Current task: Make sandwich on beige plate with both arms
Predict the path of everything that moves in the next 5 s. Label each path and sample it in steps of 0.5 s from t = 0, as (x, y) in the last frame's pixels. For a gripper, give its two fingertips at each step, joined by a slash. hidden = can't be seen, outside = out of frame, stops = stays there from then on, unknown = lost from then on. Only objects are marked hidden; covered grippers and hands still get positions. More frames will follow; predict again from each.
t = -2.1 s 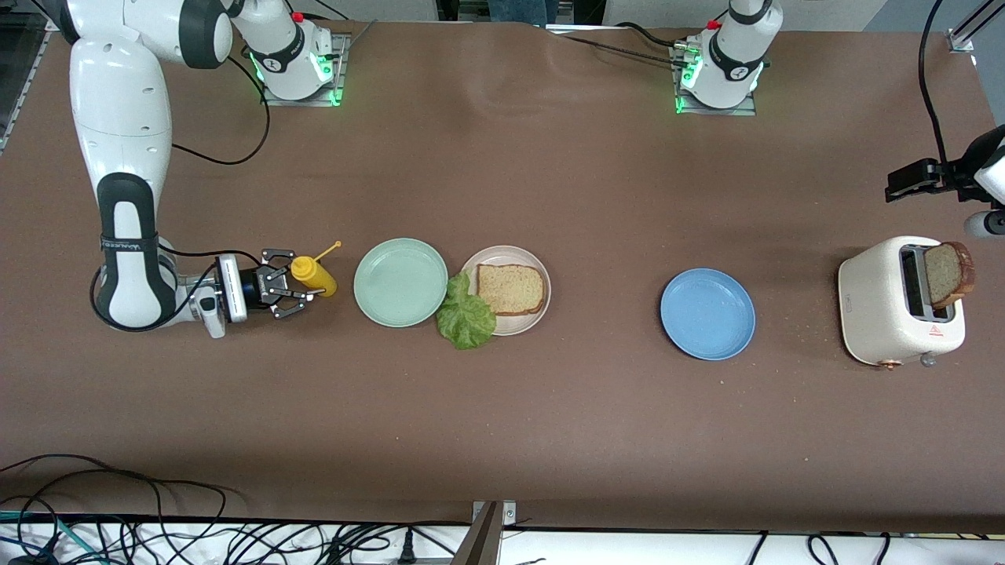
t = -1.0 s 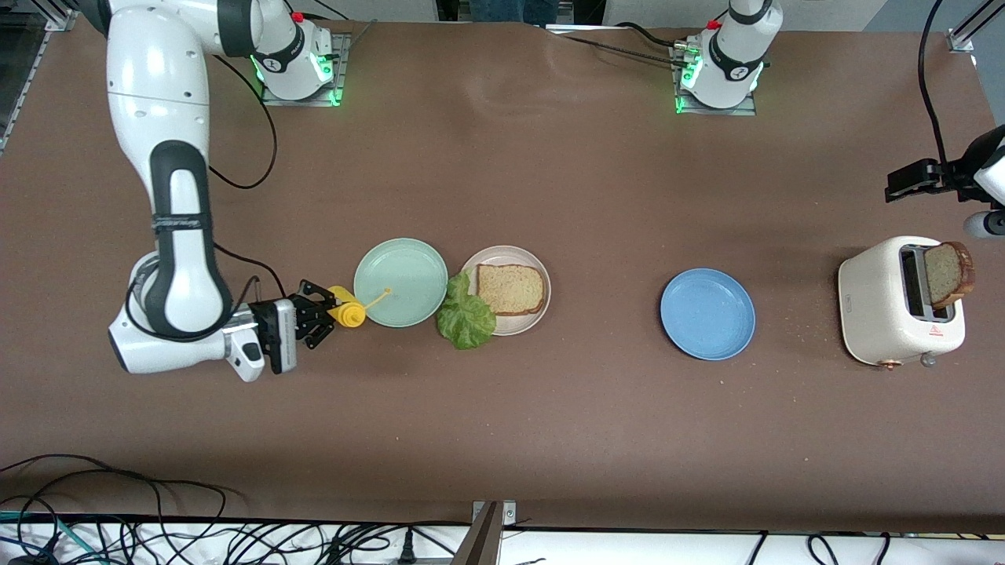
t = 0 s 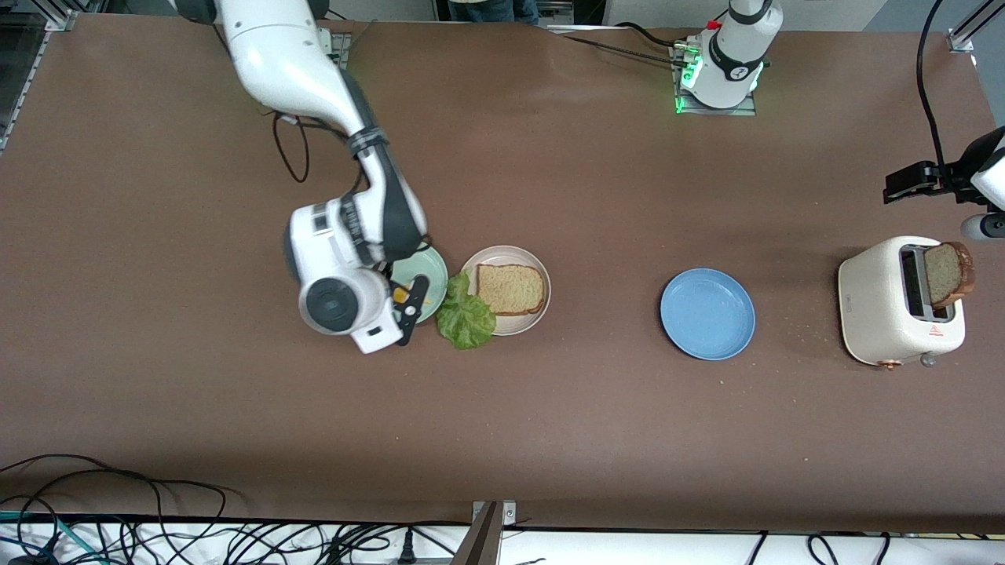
yellow mustard bottle: (402, 292) (385, 270) (373, 268) (362, 266) (351, 268) (339, 293) (294, 278) (310, 272) stops
robot's left gripper: (888, 197)/(954, 196) (887, 197)/(954, 196) (887, 197)/(953, 197) (887, 197)/(953, 197) (887, 198)/(953, 197) (886, 198)/(952, 198) (885, 199)/(952, 198) (886, 202)/(952, 201) (894, 208)/(960, 206) (941, 232)/outside (944, 255)/outside
robot's right gripper: (380, 289)/(381, 287) (391, 279)/(392, 276) (395, 269)/(395, 266) (388, 272)/(389, 270) (368, 278)/(370, 276) (337, 286)/(337, 283) (301, 277)/(301, 275) (319, 272)/(319, 270) (311, 276)/(310, 273) (312, 288)/(310, 274) (291, 307)/(285, 265)

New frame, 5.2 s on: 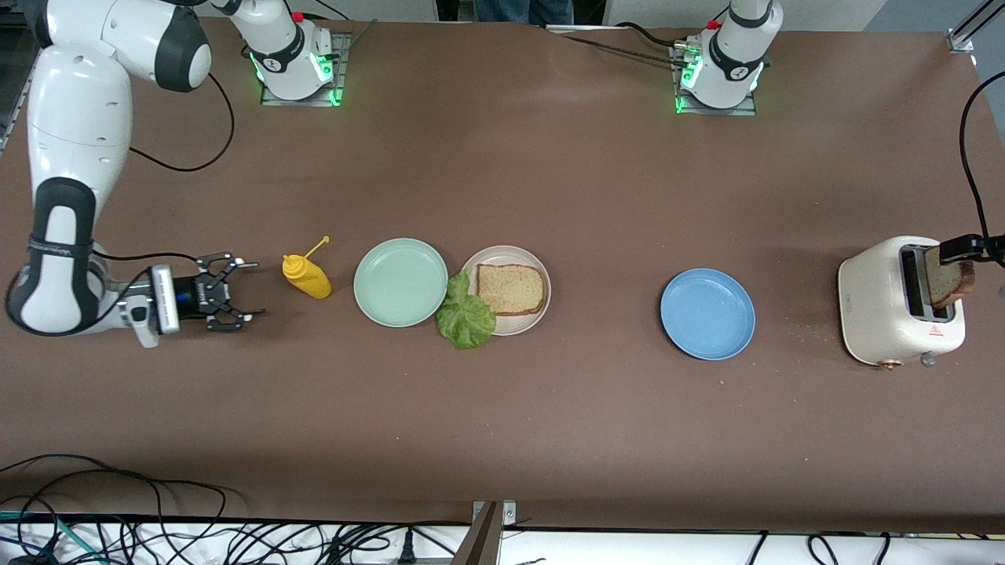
dark-crusted toast slice: (948, 275) (950, 277) (953, 280) (955, 282) (959, 282) (897, 278) (778, 271) (659, 263) (586, 266) (532, 274) (493, 280)
robot's left gripper: (944, 259)/outside (936, 263)/(994, 265) (932, 266)/(968, 269) (961, 272)/(969, 273) (984, 267)/(990, 268) (939, 263)/(945, 265) (796, 254)/(800, 255) (666, 248)/(668, 250) (570, 267)/(572, 269) (509, 273)/(512, 274) (501, 269)/(504, 269)
robot's right gripper: (268, 307)/(261, 265) (220, 315)/(217, 273) (177, 320)/(188, 288) (144, 317)/(175, 290) (122, 282)/(171, 269) (65, 228)/(124, 224) (30, 205)/(88, 205) (41, 208)/(104, 205) (49, 209)/(113, 205) stops

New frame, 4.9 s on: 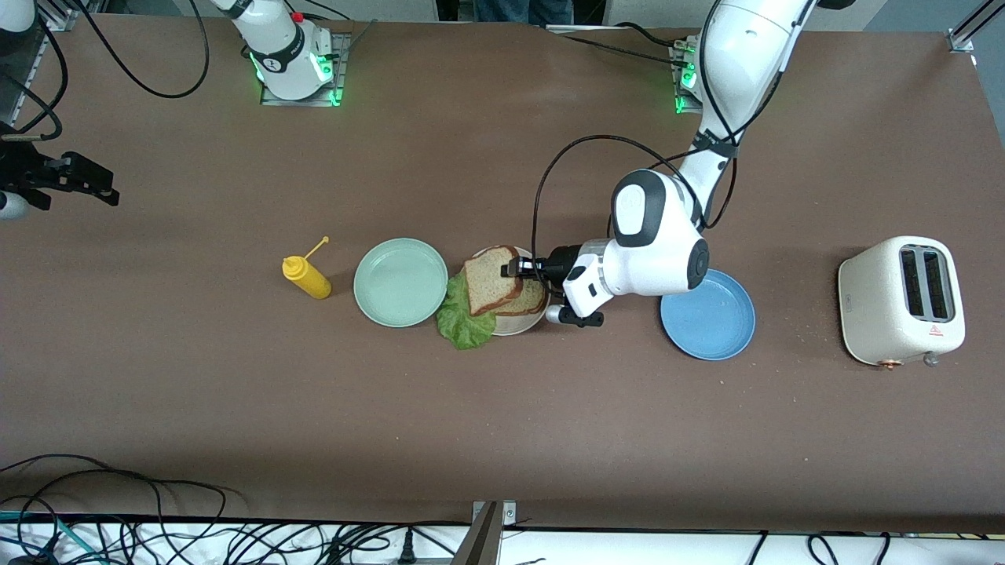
robot's left gripper: (502, 270)/(505, 271) (493, 266)/(496, 266) (500, 271)/(504, 272) (504, 280)/(527, 282) (515, 291)/(546, 292) (543, 309)/(576, 312) (593, 320)/(634, 324) (638, 320)/(682, 324) (673, 313)/(720, 317) (692, 313)/(739, 315) (733, 314)/(782, 312)
robot's right gripper: (51, 204)/(114, 200) (51, 204)/(114, 200) (53, 203)/(115, 199) (55, 203)/(117, 199) (55, 203)/(117, 199) (65, 205)/(125, 201) (55, 202)/(113, 199) (53, 201)/(111, 198) (55, 201)/(113, 198) (37, 202)/(98, 200) (14, 201)/(81, 200)

